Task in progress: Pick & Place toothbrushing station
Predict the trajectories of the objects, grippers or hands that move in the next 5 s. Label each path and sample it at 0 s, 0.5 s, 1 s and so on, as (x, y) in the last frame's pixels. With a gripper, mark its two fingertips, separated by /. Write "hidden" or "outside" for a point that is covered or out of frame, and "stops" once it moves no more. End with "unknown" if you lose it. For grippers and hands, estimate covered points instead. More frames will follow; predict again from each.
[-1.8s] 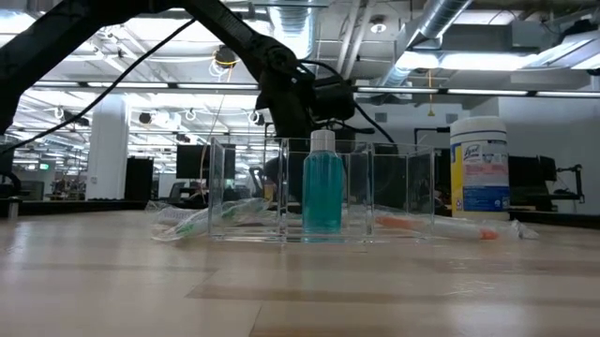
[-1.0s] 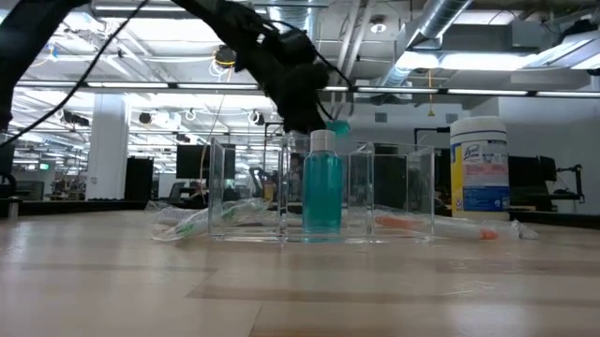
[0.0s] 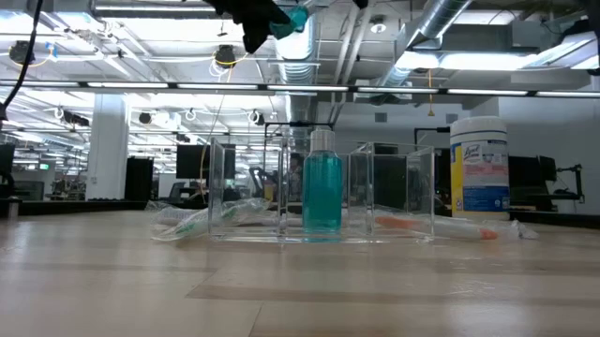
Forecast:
teal mouthwash bottle with green label: (294, 20) (293, 3) (292, 1) hidden hidden hidden hidden hidden hidden hidden hidden
robot's left gripper: (288, 29)/(288, 22) (293, 3)/outside outside outside outside outside outside outside outside outside (301, 3)/outside

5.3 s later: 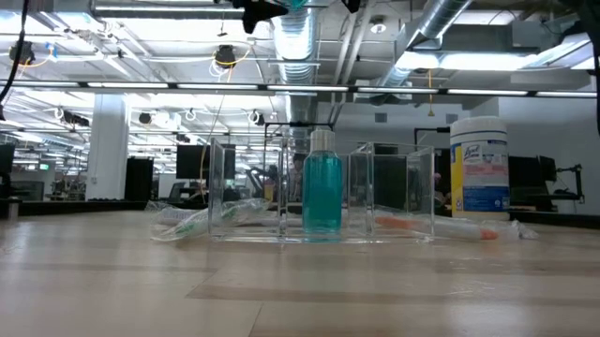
teal mouthwash bottle with green label: (294, 1) hidden hidden hidden hidden (323, 22) (326, 34) (314, 71) (307, 91) (303, 105) (297, 108)
robot's left gripper: (288, 8)/outside (261, 15)/(263, 1) (267, 23)/(268, 9) (270, 13)/outside outside outside outside outside outside outside (262, 8)/outside
robot's right gripper: outside outside outside outside outside outside (321, 8)/(333, 18) (302, 43)/(316, 51) (304, 61)/(317, 69) (295, 75)/(308, 82) (291, 75)/(305, 82)

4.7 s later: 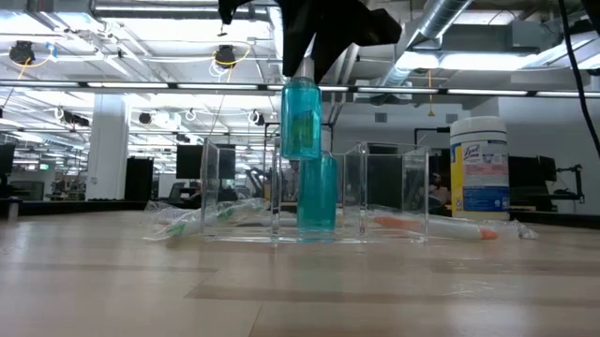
teal mouthwash bottle with green label: (301, 110) (294, 107) (294, 131) (288, 158) (279, 174) (280, 174) (274, 176) stops
teal mouthwash bottle: (317, 186) (310, 186) (307, 186) (303, 185) stops
clear acrylic organizer: (315, 192) (307, 192) (302, 192) (294, 191) (286, 190) stops
wrapped green toothbrush: (206, 219) (196, 220) (189, 221) stops
robot's left gripper: outside (263, 8)/outside (264, 7)/outside (264, 6)/outside (264, 5)/outside (264, 5)/outside (264, 5)/outside (265, 4)/outside outside outside outside
robot's right gripper: (294, 76)/(307, 83) (288, 73)/(302, 80) (285, 74)/(299, 82) (285, 110)/(301, 118) (277, 133)/(294, 140) (272, 130)/(296, 141) (256, 115)/(293, 135) (268, 35)/(299, 62) outside outside (319, 3)/(324, 9)

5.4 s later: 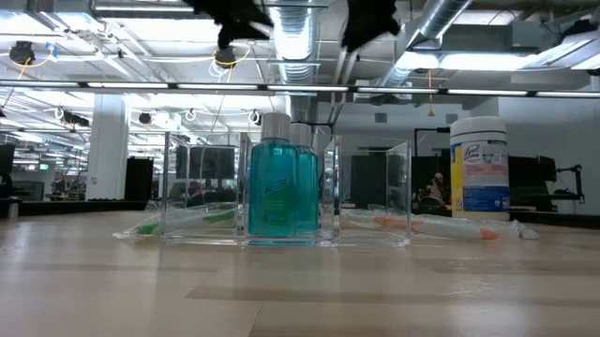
wrapped orange toothbrush: (437, 227) (437, 227) (437, 227) (437, 227) (435, 227) (428, 227) (421, 227) stops
wrapped purple toothbrush: (371, 214) (371, 214) (371, 214) (371, 214) (369, 201) (358, 134) (348, 67) (341, 26) hidden hidden hidden
robot's left gripper: (268, 38)/(272, 27) (265, 101)/(269, 92) (250, 135)/(254, 126) (250, 135)/(254, 126) (250, 138)/(254, 129) (250, 140)/(255, 132) (254, 132)/(258, 123) outside outside outside (220, 25)/(215, 14)
robot's right gripper: (345, 50)/(350, 54) (373, 133)/(381, 137) (379, 166)/(391, 173) (385, 194)/(397, 201) (374, 221)/(387, 229) (356, 208)/(357, 209) (313, 84)/(313, 84) outside outside outside (352, 2)/(352, 2)

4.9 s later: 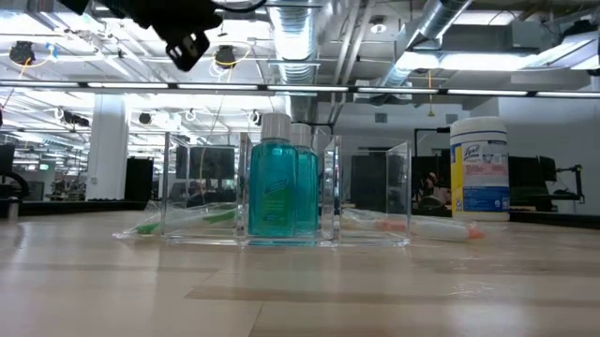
wrapped purple toothbrush: hidden hidden (373, 85) (362, 106) (356, 110) (351, 117) (350, 122) (348, 139) (350, 153) stops
robot's left gripper: (220, 21)/(215, 11) (228, 50)/(224, 36) (230, 50)/(226, 35) (234, 57)/(231, 44) (236, 59)/(233, 48) (238, 70)/(237, 59) (238, 75)/(237, 65) (237, 75)/(236, 64) (237, 75)/(235, 65) (248, 61)/(247, 50) (247, 68)/(247, 59)
robot's right gripper: outside (370, 49)/(370, 49) (376, 46)/(376, 46) (365, 59)/(365, 59) (354, 47)/(361, 55) (337, 33)/(349, 47) (331, 14)/(345, 36) (321, 0)/(353, 50) outside/(350, 33) outside (383, 8)/(403, 28)

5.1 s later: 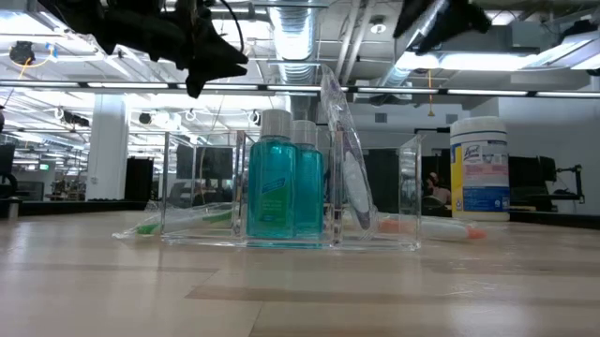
wrapped green and white toothbrush: hidden hidden hidden hidden hidden hidden hidden (380, 115) (442, 49) (429, 30) (378, 41)
robot's left gripper: (247, 71)/(247, 61) (249, 103)/(253, 95) (253, 129)/(257, 121) (254, 142)/(258, 134) (253, 142)/(257, 135) (253, 142)/(256, 135) (253, 142)/(256, 134) (255, 139)/(258, 132) (257, 135)/(261, 127) (259, 125)/(260, 116) (259, 122)/(259, 112)
robot's right gripper: (396, 38)/(416, 54) (363, 110)/(378, 129) (335, 162)/(351, 189) (334, 176)/(353, 201) (337, 194)/(355, 214) (341, 211)/(343, 213) (318, 168)/(318, 168) (341, 33)/(341, 33) outside outside outside

